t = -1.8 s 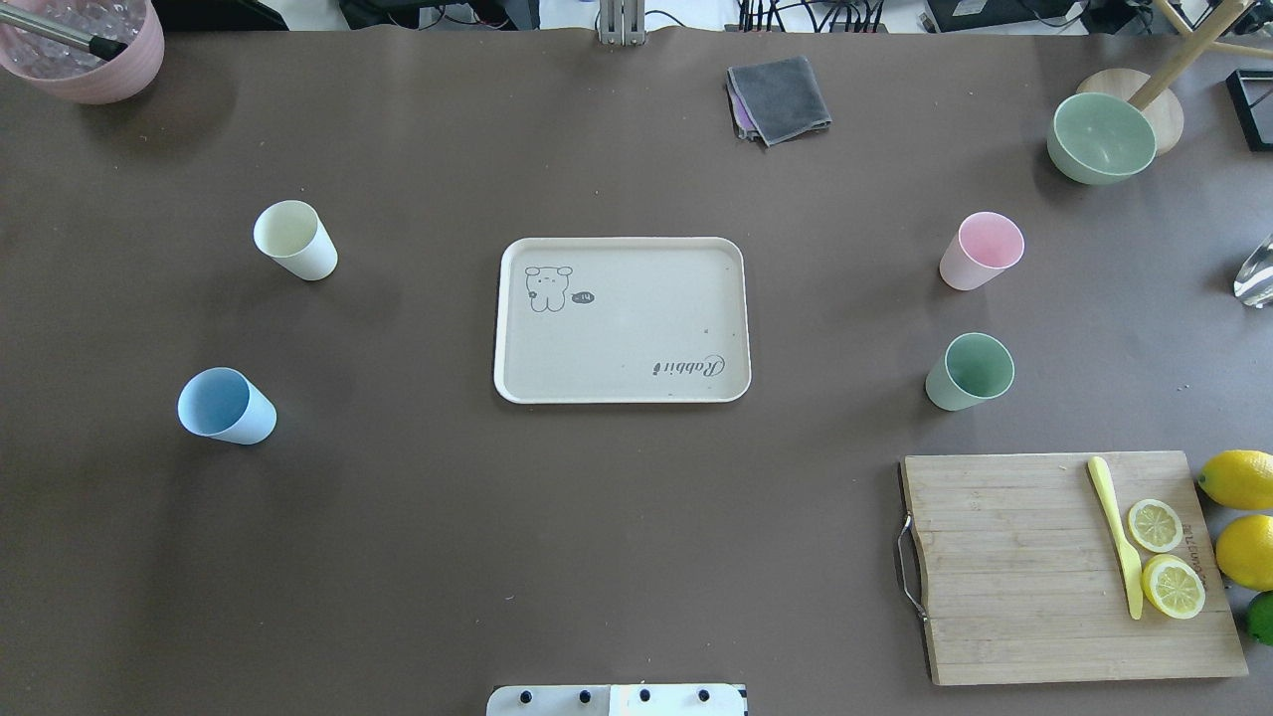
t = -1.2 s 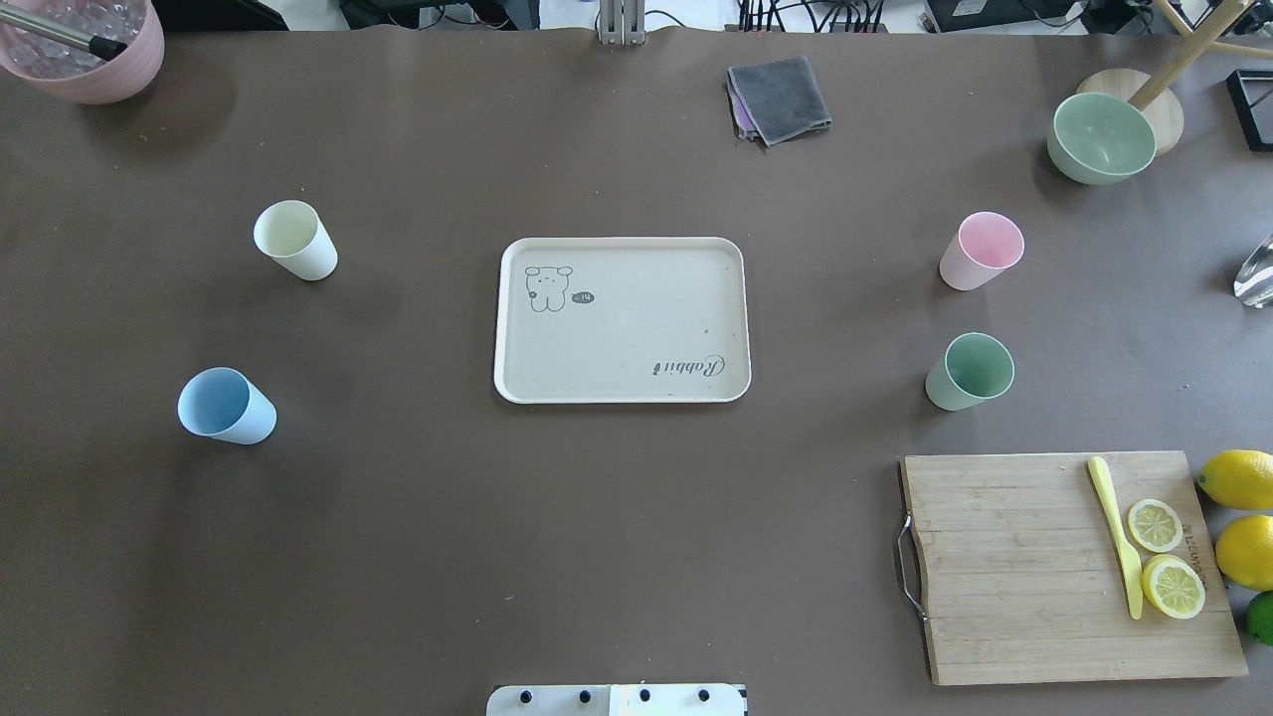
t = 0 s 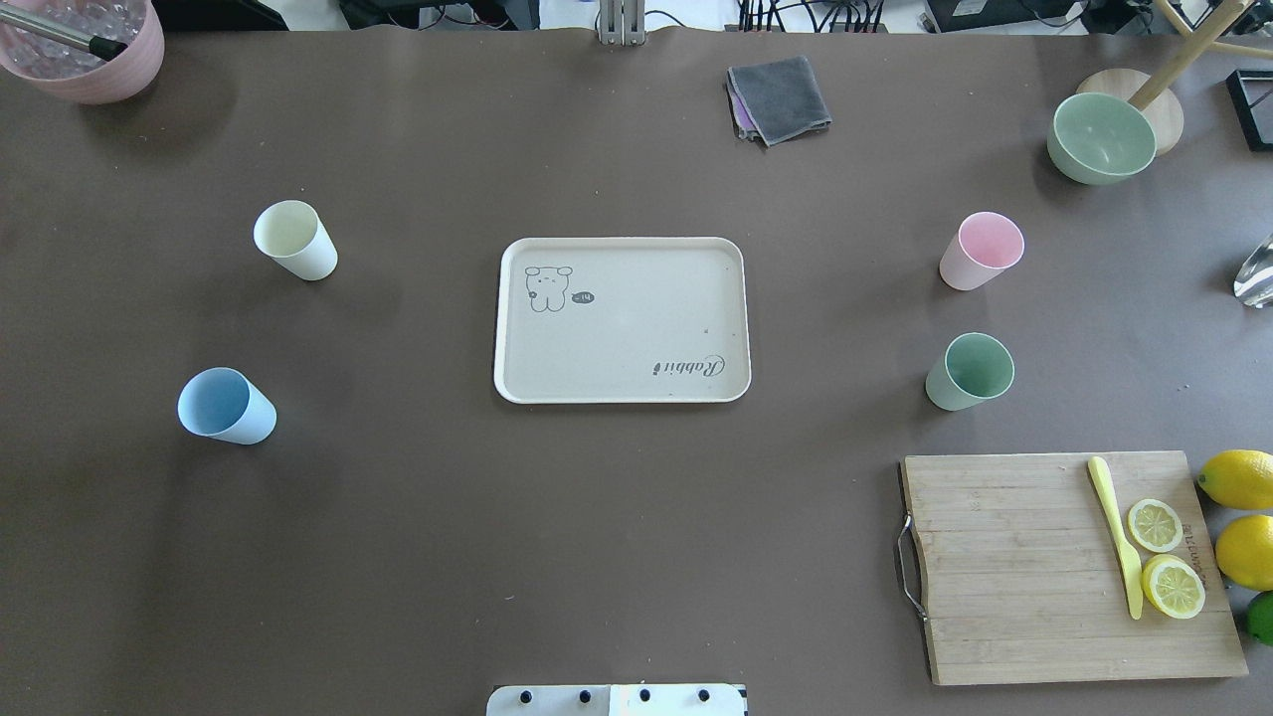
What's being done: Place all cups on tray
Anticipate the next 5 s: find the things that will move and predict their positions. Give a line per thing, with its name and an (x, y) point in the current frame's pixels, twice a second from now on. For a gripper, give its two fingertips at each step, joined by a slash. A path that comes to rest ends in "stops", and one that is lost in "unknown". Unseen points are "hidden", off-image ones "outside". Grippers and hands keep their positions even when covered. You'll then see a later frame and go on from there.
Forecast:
robot's left gripper: outside outside outside outside outside/(15, 317) (59, 390)/(139, 371) (109, 397)/(186, 384) (137, 398)/(212, 387) (149, 407)/(223, 397) (155, 418)/(227, 409) (200, 425)/(207, 424)

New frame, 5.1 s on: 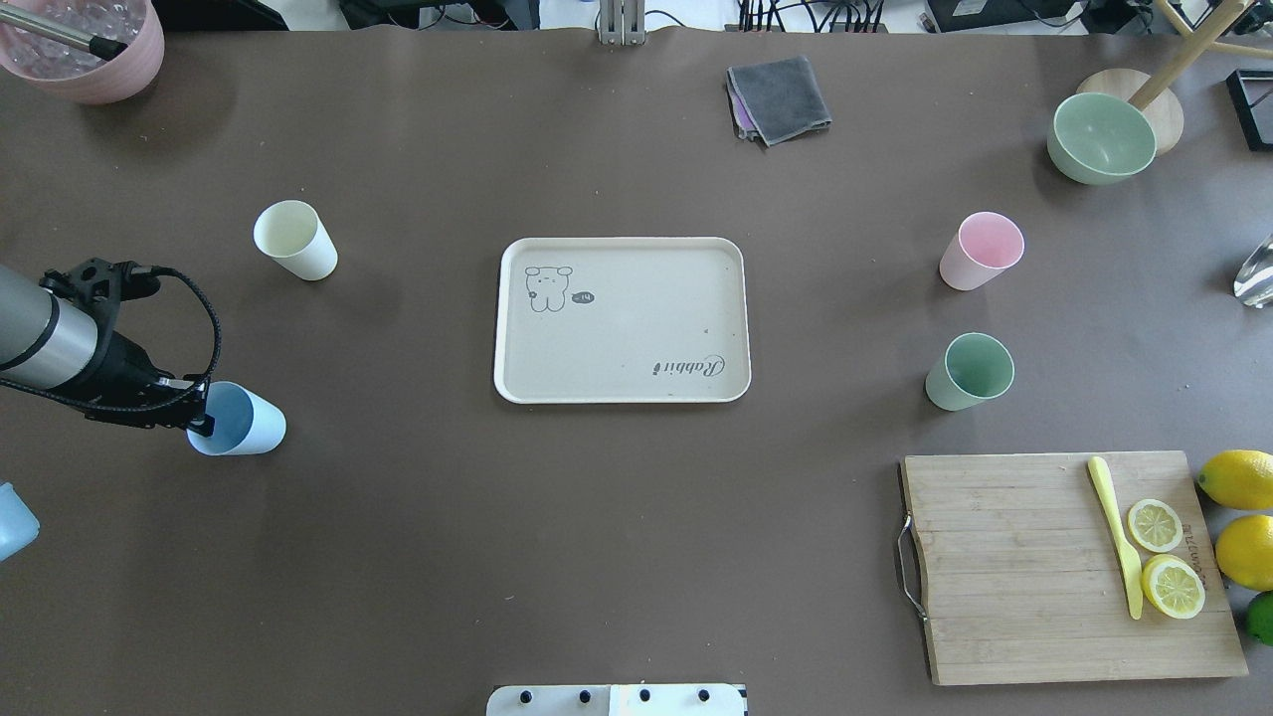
blue cup: (235, 420) (296, 385) (412, 339) (482, 323) (525, 328) (539, 331) stops
robot's left gripper: (206, 427)/(208, 427) (260, 402)/(262, 401) (381, 352)/(383, 352) (451, 340)/(454, 339) (505, 344)/(507, 344) (515, 342)/(517, 341) (477, 338)/(530, 319) (418, 303)/(492, 272) (387, 292)/(466, 264) (376, 296)/(455, 269) (375, 299)/(454, 272)
robot's right gripper: outside outside outside (1150, 236)/(1231, 240) (1084, 237)/(1163, 241) (1054, 231)/(1133, 234) (1005, 239)/(1083, 244) (1013, 279)/(1090, 286) (1021, 325)/(1098, 334) (986, 355)/(1062, 363) (975, 371)/(1051, 377)

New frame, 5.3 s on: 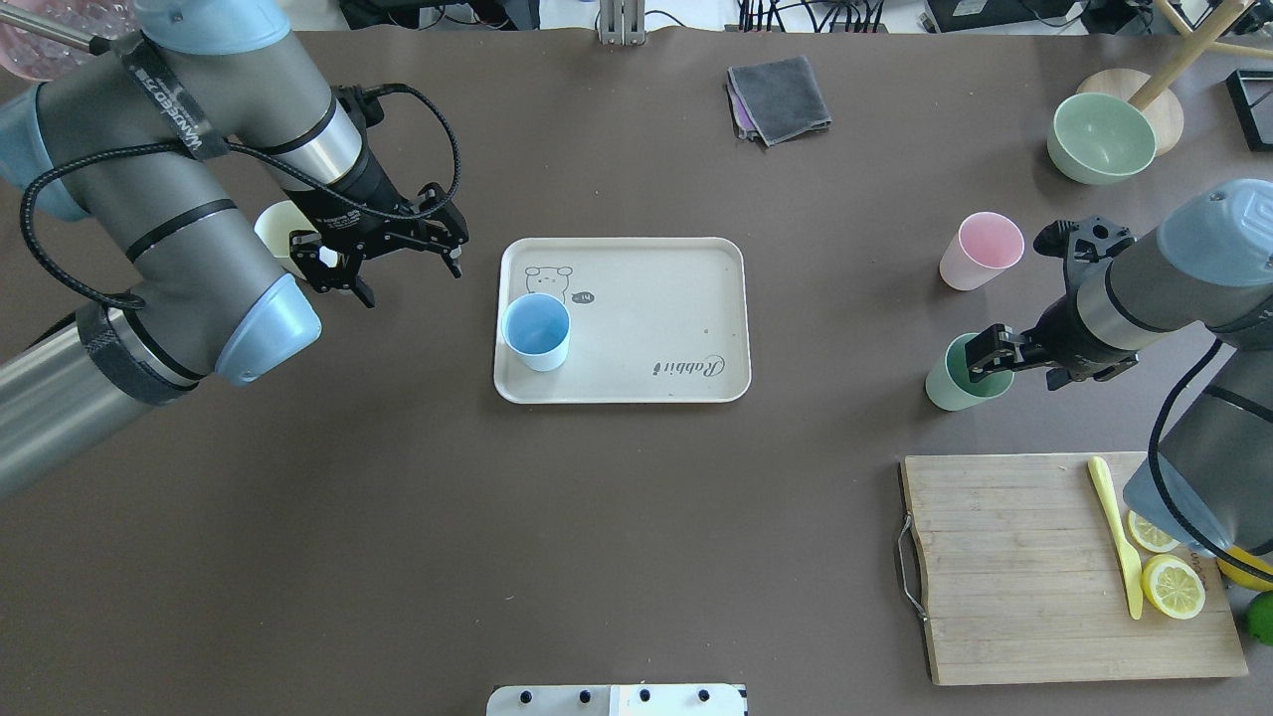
green cup: (971, 372) (951, 363) (927, 353) (832, 332) (756, 327) (718, 345) stops
robot's left gripper: (375, 299)/(454, 272) (376, 298)/(455, 271) (359, 296)/(439, 268) (293, 284)/(376, 264) (210, 287)/(292, 277) (178, 284)/(260, 275) (163, 274)/(246, 263) (112, 244)/(194, 238) (123, 232)/(198, 233) (156, 221)/(227, 227) (201, 243)/(270, 248)
robot's right gripper: (972, 374)/(1047, 381) (986, 380)/(1002, 382) (955, 359)/(957, 360) (851, 342)/(853, 343) (778, 332)/(780, 332) (744, 352)/(747, 353) (720, 353)/(761, 365) (742, 290)/(816, 320) (826, 240)/(901, 268) (856, 247)/(931, 270) (869, 245)/(944, 266)

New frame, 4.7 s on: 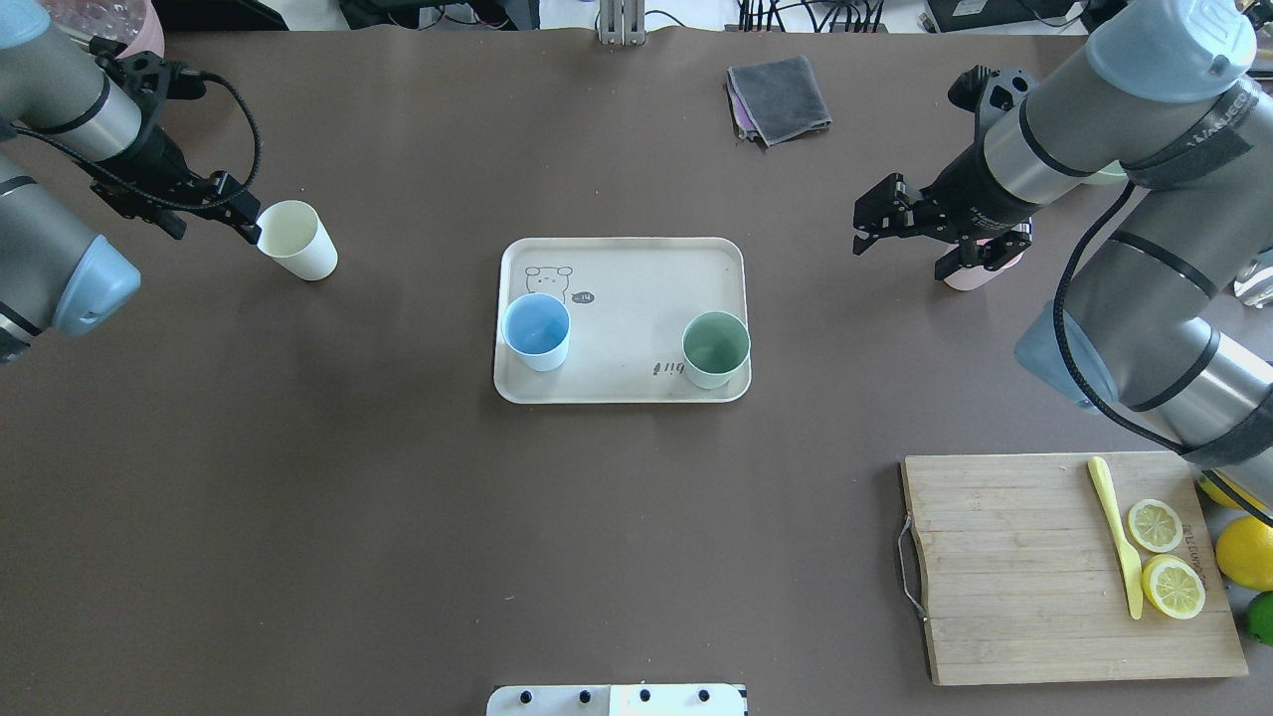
cream cup: (294, 241) (294, 241) (294, 241) (285, 248) (291, 245) (341, 234) (399, 221) (476, 235) (524, 261) stops
robot's left gripper: (182, 232)/(252, 238) (207, 243)/(276, 249) (215, 239)/(282, 245) (242, 249)/(269, 251) (262, 248)/(269, 248) (276, 238)/(279, 238) (352, 226)/(355, 225) (451, 245)/(455, 244) (501, 277)/(504, 276) stops
robot's right gripper: (858, 248)/(933, 271) (880, 238)/(955, 257) (895, 236)/(970, 253) (905, 235)/(980, 250) (916, 227)/(991, 242) (925, 217)/(1000, 232) (969, 205)/(1046, 213) (1026, 190)/(1103, 189) (1053, 185)/(1130, 184) stops

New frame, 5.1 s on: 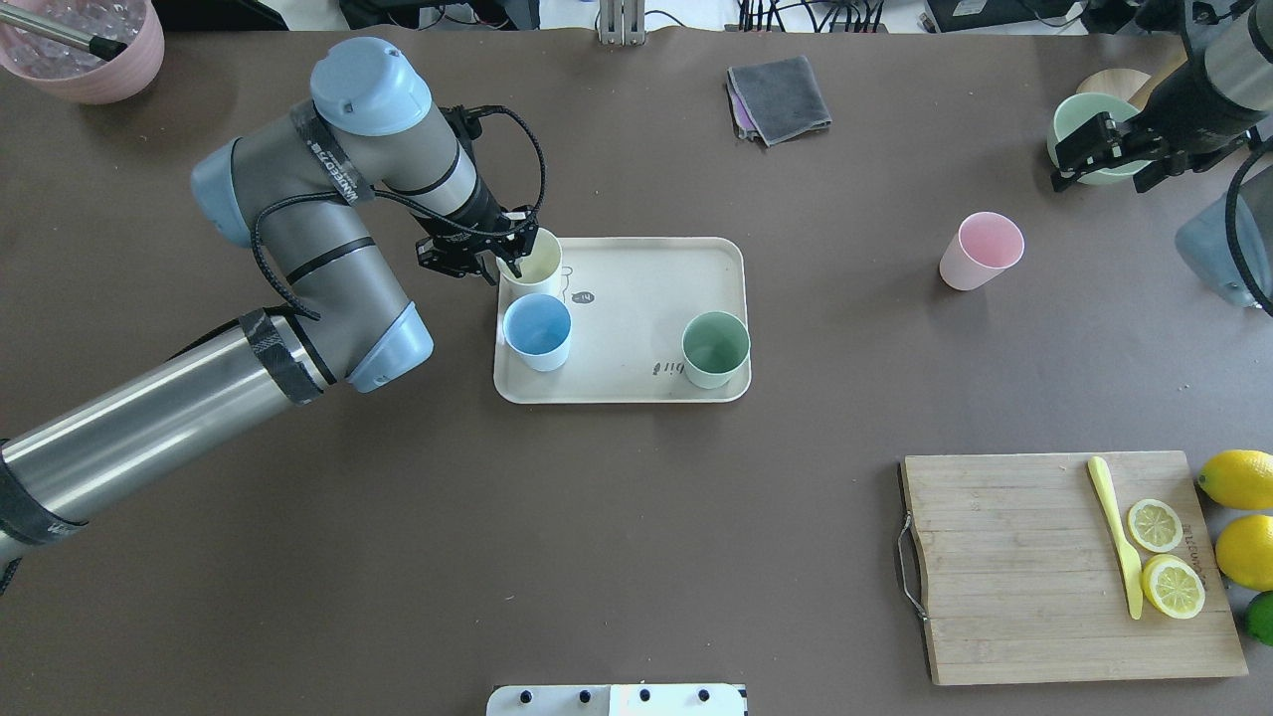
pink cup: (983, 251) (983, 251) (983, 251) (983, 251) (983, 251) (983, 251) (983, 251) (983, 250) (983, 249) (966, 230) (896, 220)
robot's left gripper: (497, 276)/(512, 271) (441, 247)/(510, 223) (375, 198)/(447, 175) (329, 182)/(403, 163) (318, 185)/(391, 168) (319, 188)/(393, 171) (319, 189)/(392, 172) (319, 189)/(392, 172) (318, 189)/(392, 172) (314, 184)/(388, 167) (287, 175)/(361, 159)
robot's right gripper: (1058, 185)/(1135, 185) (1077, 175)/(1153, 172) (1059, 176)/(1132, 173) (1016, 198)/(1085, 195) (991, 223)/(1059, 219) (994, 231)/(1062, 227) (991, 246)/(1058, 242) (991, 253)/(1051, 249) (1004, 248)/(1019, 247) (1007, 232)/(1009, 232) (935, 215)/(937, 215)

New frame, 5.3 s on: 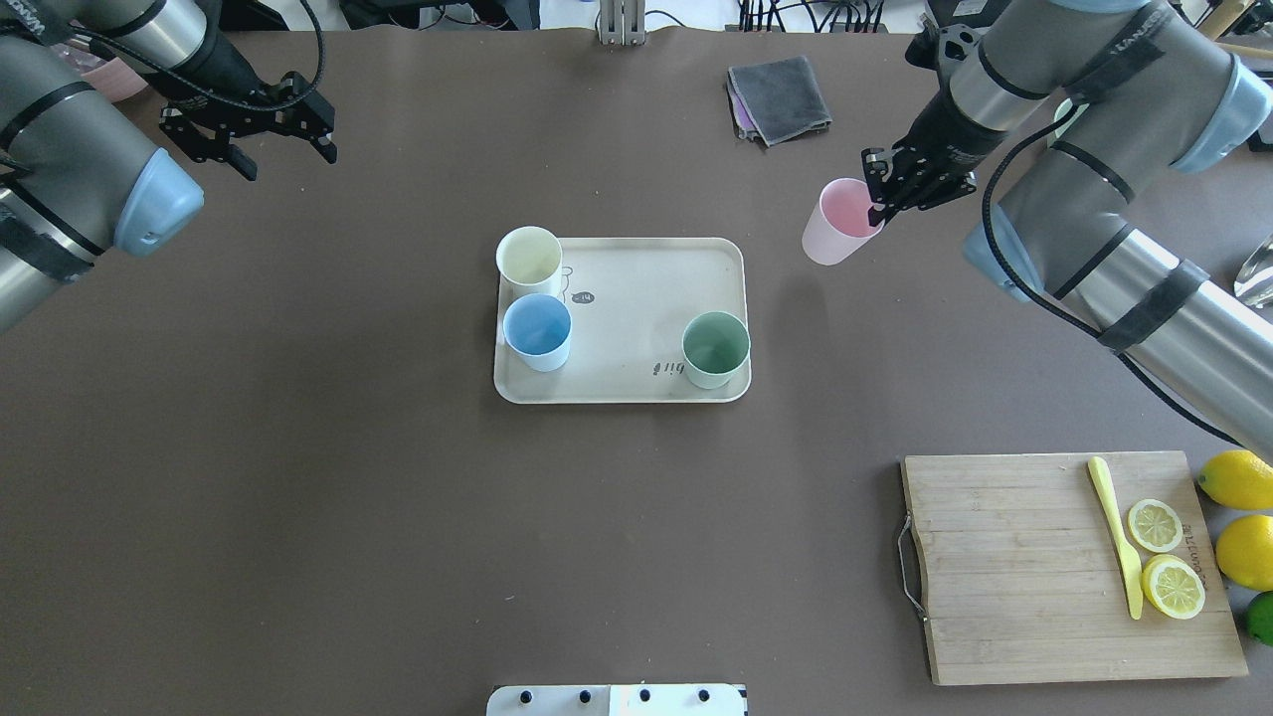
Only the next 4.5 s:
pink cup: (843, 221) (746, 250) (713, 279) (699, 282) stops
robot's left gripper: (258, 173)/(331, 158) (235, 178)/(308, 164) (233, 179)/(306, 166) (228, 183)/(301, 171) (221, 183)/(294, 171) (173, 179)/(247, 168) (47, 182)/(121, 176) (10, 176)/(86, 178) outside outside
robot's right gripper: (871, 221)/(874, 222) (770, 254)/(772, 254) (742, 280)/(744, 280) (725, 281)/(728, 281) (705, 262)/(753, 265) (835, 216)/(904, 227) (983, 238)/(1051, 246) (1065, 255)/(1136, 263) (1238, 318)/outside outside

